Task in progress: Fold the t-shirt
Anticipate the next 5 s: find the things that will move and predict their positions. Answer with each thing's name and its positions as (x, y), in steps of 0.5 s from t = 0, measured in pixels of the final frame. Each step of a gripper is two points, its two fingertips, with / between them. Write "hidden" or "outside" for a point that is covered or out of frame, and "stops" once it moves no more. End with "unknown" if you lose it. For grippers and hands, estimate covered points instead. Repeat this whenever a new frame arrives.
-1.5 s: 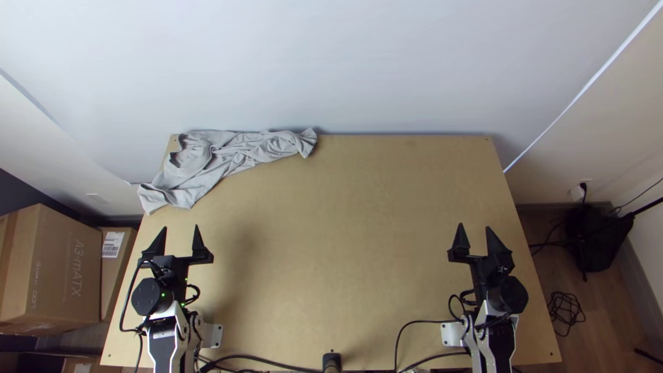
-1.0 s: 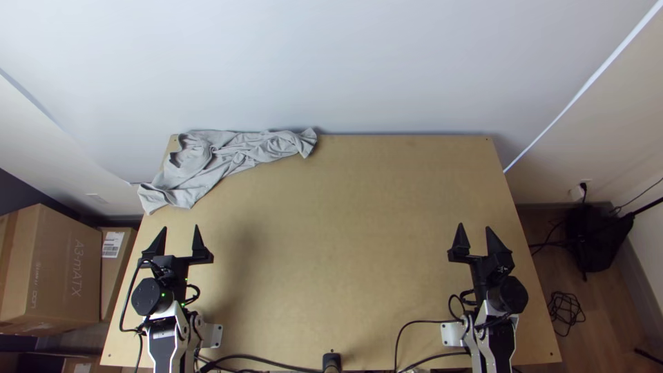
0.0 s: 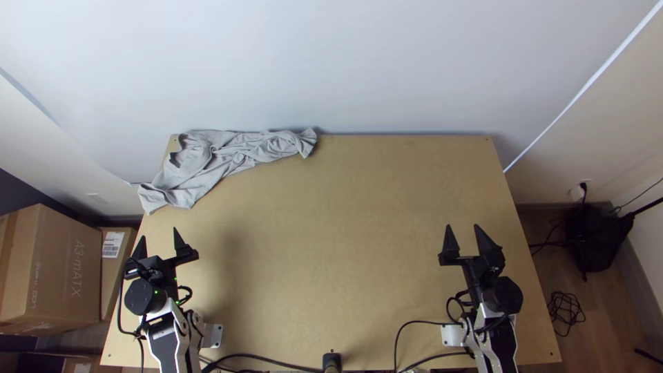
light grey t-shirt: (218, 162) (218, 162) (218, 162) (218, 162) (218, 162) (218, 162) (232, 158) (250, 154) (270, 156) (296, 162) (318, 171)
robot's left gripper: (148, 236)/(182, 228) (130, 221)/(168, 213) (107, 182)/(146, 173) (119, 185)/(150, 171) (132, 195)/(156, 177) (139, 197)/(164, 181) (172, 169)/(201, 159) (259, 161)/(259, 161) (332, 190)/(332, 190) (375, 202)/(397, 216) (423, 215)/(449, 234)
robot's right gripper: (446, 224)/(476, 224) (464, 209)/(499, 208) (459, 146)/(496, 143) (424, 131)/(457, 129) (415, 133)/(446, 134) (417, 131)/(447, 135) (412, 134)/(441, 138) (427, 126)/(456, 132) (454, 122)/(482, 132) (498, 141)/(521, 158) (516, 156)/(536, 175)

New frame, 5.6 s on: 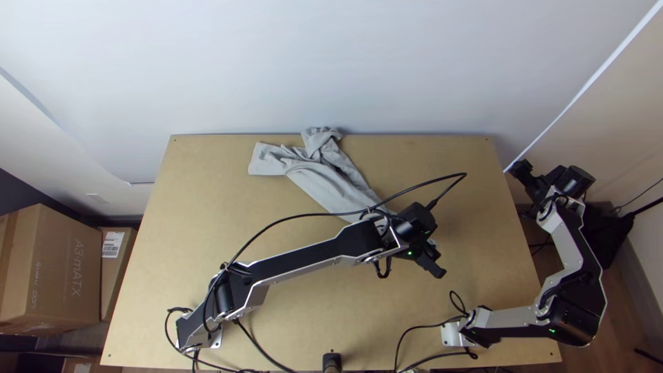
light grey t-shirt: (340, 193) (340, 193) (340, 193) (340, 193) (340, 193) (340, 193) (355, 203) (366, 214) stops
robot's left gripper: (427, 246)/(452, 270) (416, 227)/(442, 249) (386, 192)/(413, 206) (308, 133)/(336, 134) (246, 114)/(275, 109) (226, 117)/(255, 109) (225, 114)/(254, 106) (226, 114)/(255, 106) (225, 113)/(253, 106) (216, 113)/(244, 105) (237, 128)/(265, 126)
robot's right gripper: (513, 159)/(531, 178) (498, 161)/(514, 179) (449, 157)/(467, 171) (383, 147)/(404, 154) (335, 156)/(356, 159) (315, 178)/(337, 178) (339, 190)/(361, 187) (377, 223)/(399, 218) (334, 215)/(356, 201) (324, 214)/(345, 204) (323, 200)/(346, 191)

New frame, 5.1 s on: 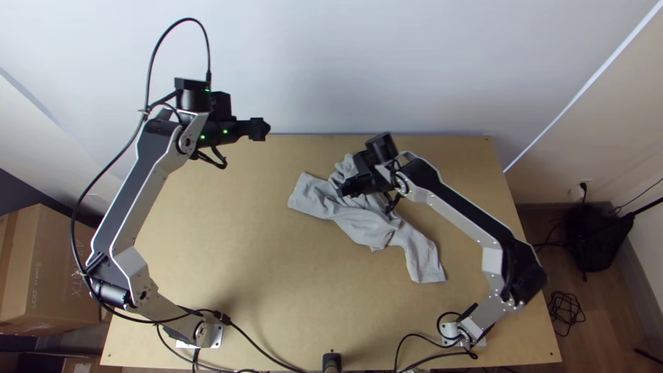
light grey t-shirt: (366, 214) (366, 214) (366, 214) (369, 219) (373, 224) (377, 230) (381, 233) (382, 235) (383, 228) (383, 215) (379, 196)
robot's left gripper: (245, 128)/(274, 128) (249, 125)/(277, 126) (242, 123)/(270, 124) (285, 138)/(311, 143) (321, 155)/(345, 162) (342, 157)/(364, 165) (346, 161)/(368, 170) (343, 159)/(365, 167) (335, 159)/(358, 164) (313, 145)/(337, 149) (265, 121)/(265, 121)
robot's right gripper: (326, 193)/(350, 185) (320, 208)/(343, 199) (318, 214)/(339, 206) (338, 221)/(361, 210) (366, 249)/(388, 234) (385, 275)/(407, 258) (391, 286)/(412, 268) (393, 292)/(414, 274) (393, 292)/(414, 274) (408, 247)/(432, 241) (441, 179)/(468, 183)

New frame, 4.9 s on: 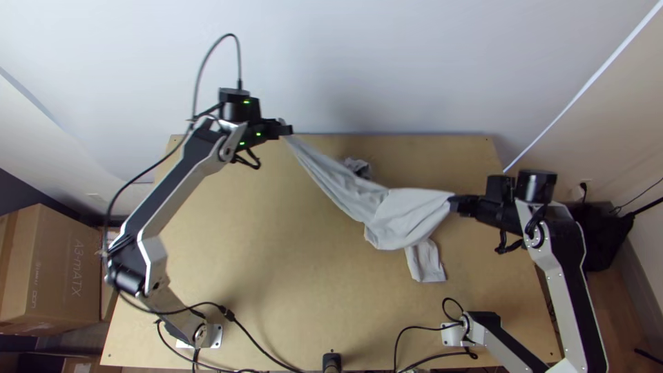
light grey t-shirt: (383, 205) (363, 159) (315, 118) (316, 199) (317, 254) (323, 256) (331, 246) (335, 237) (335, 228) (336, 219) (336, 219)
robot's left gripper: (281, 125)/(281, 125) (194, 99)/(194, 99) (83, 77)/(91, 76) outside (112, 179)/(112, 179) (198, 189)/(203, 189) (216, 175)/(240, 174) (236, 142)/(236, 142) (218, 137)/(244, 132) (201, 137)/(227, 127) (180, 177)/(209, 167)
robot's right gripper: (434, 196)/(459, 199) (457, 101)/(489, 104) (519, 32)/(559, 35) (604, 136)/(642, 120) (478, 157)/(510, 153) (411, 179)/(436, 179) (400, 155)/(423, 159) (400, 129)/(422, 134) (422, 121)/(443, 132) (448, 152)/(472, 168) (443, 231)/(469, 244)

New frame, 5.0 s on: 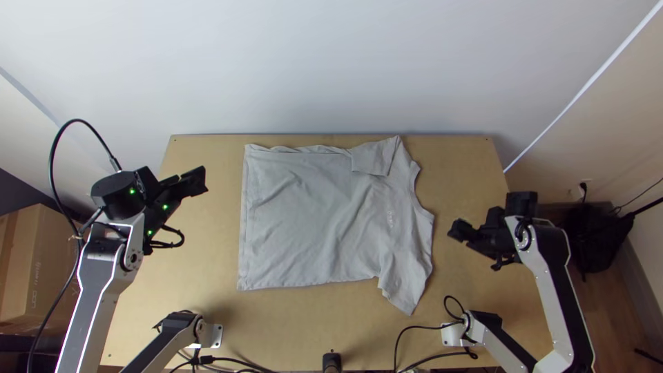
light grey t-shirt: (336, 219) (336, 219) (336, 219) (336, 219) (336, 219) (336, 219) (337, 216) (338, 213) (334, 179) (329, 130) (328, 126)
robot's left gripper: (180, 177)/(209, 167) (181, 185)/(210, 175) (181, 186)/(210, 176) (196, 220)/(227, 226) (214, 274)/(235, 294) (220, 281)/(241, 299) (230, 282)/(251, 301) (232, 264)/(254, 279) (212, 202)/(242, 212) (145, 93)/(186, 95) (42, 34)/(98, 28)
robot's right gripper: (443, 231)/(469, 244) (423, 265)/(449, 275) (413, 277)/(439, 285) (407, 273)/(432, 278) (407, 272)/(433, 277) (407, 271)/(432, 277) (407, 271)/(432, 276) (411, 262)/(435, 268) (430, 180)/(454, 183) (465, 67)/(495, 72) outside

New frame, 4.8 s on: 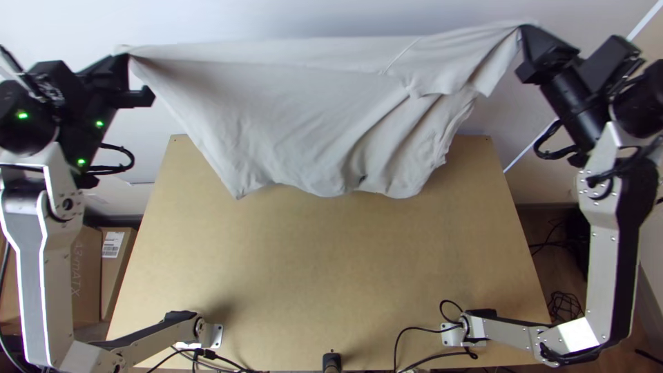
light grey t-shirt: (326, 109) (331, 153) (331, 235) (331, 277) (331, 275) (334, 253) (335, 230) (335, 223) (335, 227) (335, 231) (335, 235)
robot's left gripper: (103, 50)/(151, 48) outside outside/(39, 110) (201, 205)/(229, 206) (222, 193)/(246, 193) (229, 168)/(252, 167) (233, 152)/(256, 151) (230, 154)/(252, 150) (225, 164)/(247, 158) (222, 173)/(245, 167) (221, 190)/(244, 184)
robot's right gripper: (507, 11)/(541, 19) outside outside (421, 193)/(443, 195) (402, 183)/(423, 187) (400, 151)/(421, 156) (397, 135)/(417, 140) (394, 131)/(414, 139) (397, 145)/(418, 153) (402, 158)/(423, 166) (408, 181)/(430, 189)

